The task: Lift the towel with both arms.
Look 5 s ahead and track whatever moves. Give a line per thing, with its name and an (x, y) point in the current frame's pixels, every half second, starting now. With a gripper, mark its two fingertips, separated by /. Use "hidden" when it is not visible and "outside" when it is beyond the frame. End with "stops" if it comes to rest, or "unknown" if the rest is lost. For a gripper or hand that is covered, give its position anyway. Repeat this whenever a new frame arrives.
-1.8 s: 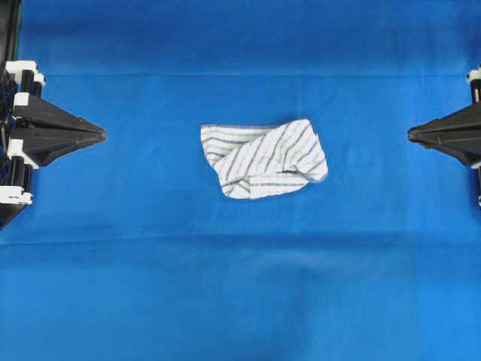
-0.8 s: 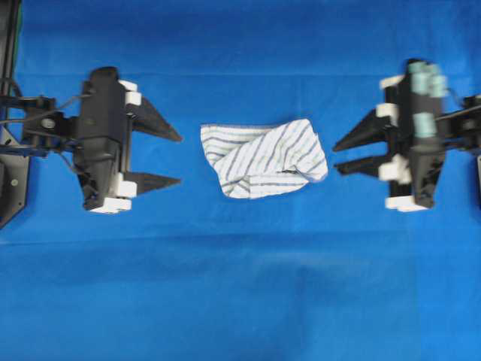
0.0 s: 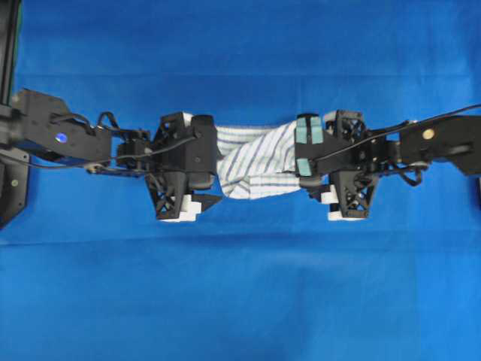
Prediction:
white towel with blue stripes: (265, 158) (265, 158) (265, 158) (272, 156) (270, 134) (268, 117) (261, 133) (250, 179) stops
robot's left gripper: (230, 155)/(227, 203) (237, 161)/(235, 204) (230, 177)/(230, 184) (221, 157)/(220, 164) (203, 119)/(202, 128) (199, 114)/(199, 123) (204, 92)/(202, 150) (200, 100)/(195, 161) (215, 156)/(208, 209) (230, 199)/(223, 247) (237, 198)/(232, 243)
robot's right gripper: (308, 198)/(306, 155) (298, 197)/(297, 157) (295, 184)/(294, 166) (299, 164)/(298, 143) (305, 125)/(305, 100) (307, 120)/(308, 93) (307, 135)/(308, 80) (312, 147)/(315, 84) (305, 200)/(305, 147) (298, 233)/(295, 185) (292, 256)/(286, 211)

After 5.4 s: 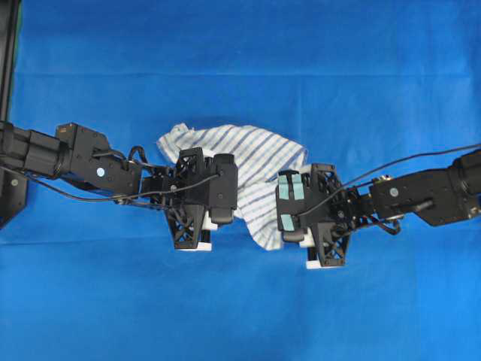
white towel with blue stripes: (248, 178) (246, 177) (244, 152) (247, 117) (252, 99) (257, 111) (273, 145) (277, 151) stops
robot's left gripper: (237, 206)/(235, 222) (232, 209)/(231, 214) (218, 166)/(218, 172) (181, 77)/(181, 84) (179, 48)/(179, 55) (179, 39)/(181, 67) (166, 19)/(172, 94) (205, 106)/(203, 168) (226, 152)/(222, 202) (235, 179)/(229, 225) (237, 178)/(234, 208)
robot's right gripper: (289, 247)/(285, 215) (288, 235)/(285, 219) (303, 177)/(302, 156) (323, 90)/(326, 63) (327, 68)/(331, 39) (327, 70)/(332, 37) (320, 99)/(333, 17) (311, 145)/(319, 83) (305, 187)/(310, 137) (297, 209)/(298, 163) (296, 197)/(297, 168)

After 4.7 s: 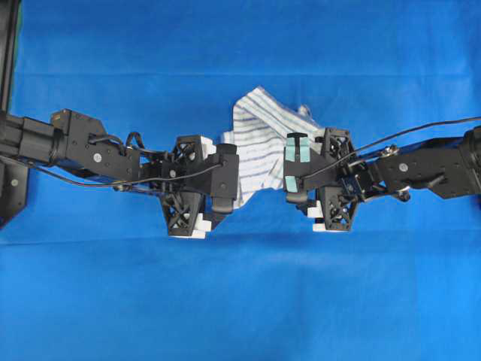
white towel with blue stripes: (277, 151) (276, 150) (271, 147) (271, 140) (274, 113) (275, 102) (270, 105) (262, 160) stops
robot's left gripper: (235, 178)/(230, 222) (235, 189)/(235, 193) (229, 187)/(228, 191) (214, 161)/(214, 166) (195, 111)/(195, 118) (192, 106)/(192, 113) (191, 97)/(191, 122) (181, 77)/(177, 153) (207, 132)/(200, 195) (219, 162)/(213, 214) (224, 174)/(219, 221)
robot's right gripper: (296, 208)/(297, 164) (295, 188)/(296, 174) (293, 185)/(294, 170) (305, 139)/(308, 121) (300, 94)/(304, 72) (299, 86)/(304, 62) (297, 95)/(305, 55) (294, 117)/(308, 42) (294, 163)/(302, 100) (294, 214)/(296, 163) (286, 232)/(285, 186)

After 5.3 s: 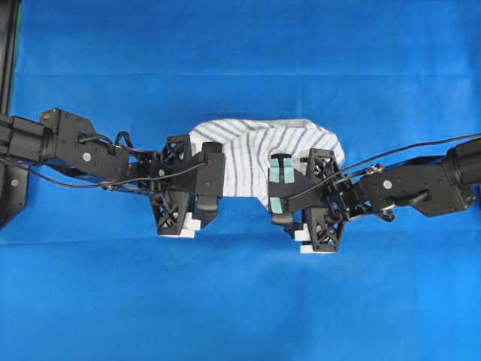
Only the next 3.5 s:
white towel with blue stripes: (262, 161) (262, 162) (256, 158) (240, 148) (245, 125) (252, 123) (252, 139) (252, 154)
robot's left gripper: (222, 176)/(217, 220) (216, 194)/(216, 198) (213, 189)/(213, 193) (196, 159)/(195, 165) (175, 102)/(175, 109) (169, 66)/(169, 73) (169, 62)/(169, 69) (159, 14)/(161, 96)
robot's right gripper: (284, 232)/(283, 186) (283, 214)/(283, 199) (285, 203)/(285, 187) (308, 152)/(310, 132) (324, 93)/(329, 68) (327, 69)/(334, 42) (328, 69)/(334, 42) (322, 97)/(342, 13)

